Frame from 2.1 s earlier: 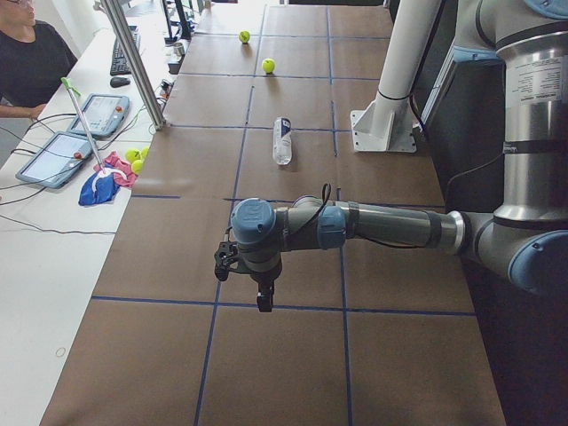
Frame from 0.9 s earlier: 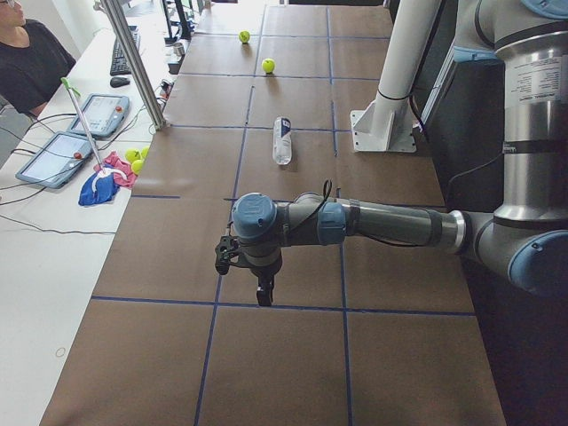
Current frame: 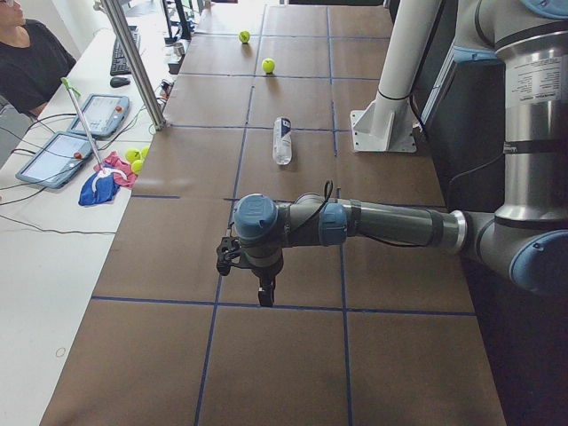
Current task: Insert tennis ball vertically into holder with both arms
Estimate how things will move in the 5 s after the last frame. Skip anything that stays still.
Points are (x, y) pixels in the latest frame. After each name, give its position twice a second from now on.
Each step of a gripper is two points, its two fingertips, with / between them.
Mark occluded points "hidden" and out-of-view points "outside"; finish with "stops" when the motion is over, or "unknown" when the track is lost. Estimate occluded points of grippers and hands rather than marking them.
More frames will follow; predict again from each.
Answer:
robot's left gripper: (270, 300)/(274, 268) (268, 299)/(273, 267) (264, 283)/(271, 252) (250, 231)/(266, 208) (250, 178)/(270, 163) (258, 144)/(279, 135) (268, 129)/(289, 124) (270, 118)/(290, 116) (267, 114)/(288, 115) (272, 120)/(291, 122) (273, 124)/(292, 126)

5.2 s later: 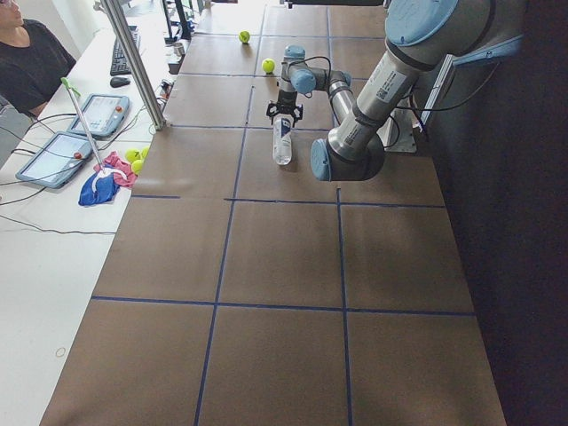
clear tennis ball can: (282, 141) (282, 141) (282, 141) (282, 141) (280, 139) (276, 117) (273, 98) (273, 82) (274, 87) (276, 98) (278, 103)
robot's left gripper: (273, 125)/(292, 127) (273, 129)/(292, 131) (274, 132)/(293, 134) (272, 133)/(290, 136) (272, 131)/(287, 133) (268, 109)/(283, 112) (263, 81)/(279, 83) (260, 65)/(276, 63) (261, 71)/(276, 67) (265, 85)/(280, 80) (268, 91)/(283, 85)
robot's right gripper: (291, 7)/(288, 1) (291, 8)/(288, 1) (292, 8)/(289, 2) (292, 8)/(289, 2) (292, 8)/(289, 2) (292, 9)/(289, 2) (291, 9)/(288, 3) (287, 9)/(283, 4) (278, 19)/(274, 13) (274, 29)/(270, 22) (273, 35)/(270, 28)

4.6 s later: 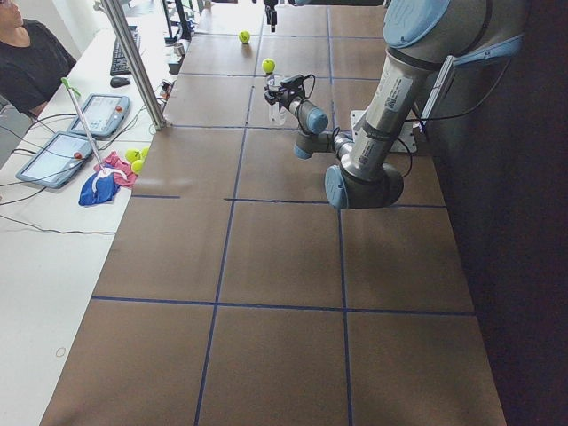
yellow tennis ball: (268, 66) (268, 66) (268, 66) (268, 66) (268, 65) (268, 64) (267, 63) (269, 63) (273, 66) (278, 69) (280, 87)
robot's right gripper: (274, 31)/(270, 24) (273, 37)/(270, 29) (274, 44)/(270, 36) (272, 58)/(269, 48) (273, 66)/(269, 55) (272, 71)/(268, 59) (269, 71)/(267, 62) (268, 65)/(266, 59) (270, 63)/(272, 61) (277, 71)/(279, 70) (280, 79)/(281, 77)

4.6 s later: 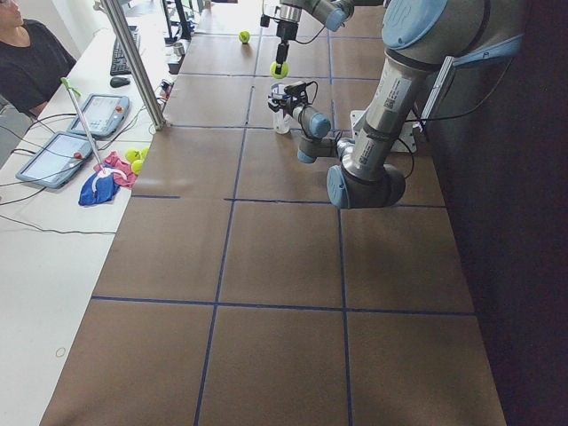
yellow tennis ball: (279, 70) (280, 93) (281, 117) (282, 122) stops
robot's right gripper: (278, 74)/(280, 72) (280, 80)/(282, 77) (281, 79)/(283, 75) (273, 70)/(276, 65) (261, 46)/(261, 38) (253, 33)/(252, 21) (248, 32)/(246, 20) (245, 34)/(243, 23) (248, 40)/(245, 28) stops

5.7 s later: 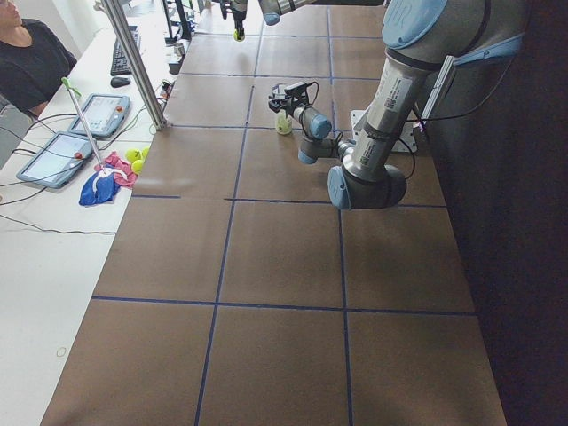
yellow tennis ball: (239, 35) (240, 42) (260, 54) (276, 64) (278, 70) (281, 81) (282, 109) (282, 114) stops
robot's left gripper: (270, 97)/(286, 91) (270, 97)/(286, 90) (270, 97)/(286, 91) (270, 98)/(287, 91) (271, 98)/(287, 91) (271, 98)/(288, 91) (271, 98)/(288, 91) (271, 97)/(288, 90) (273, 84)/(291, 77) (270, 74)/(288, 66) (251, 72)/(268, 59)
robot's right gripper: (240, 38)/(237, 30) (240, 43)/(240, 37) (260, 54)/(262, 52) (274, 66)/(277, 65) (278, 74)/(281, 72) (277, 75)/(280, 73) (276, 74)/(280, 72) (275, 73)/(280, 71) (258, 54)/(265, 53) (243, 25)/(251, 26) (243, 19)/(250, 19)

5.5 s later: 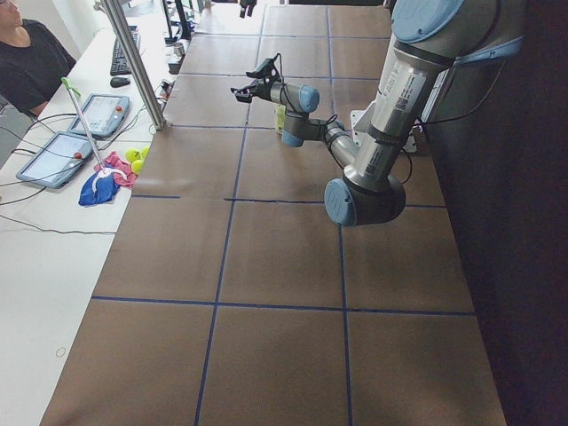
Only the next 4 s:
robot's left gripper: (232, 87)/(247, 73) (215, 136)/(227, 120) (198, 186)/(209, 165) (200, 240)/(214, 218) (231, 289)/(236, 258) (246, 292)/(248, 260) (253, 310)/(257, 278) (256, 307)/(259, 275) (260, 311)/(262, 279)
robot's right gripper: (243, 17)/(249, 16) (246, 14)/(251, 11) (253, 12)/(256, 6) (261, 12)/(262, 5) (268, 9)/(270, 3) (273, 6)/outside (277, 8)/(278, 1) (279, 9)/(279, 2) (283, 8)/(283, 1)

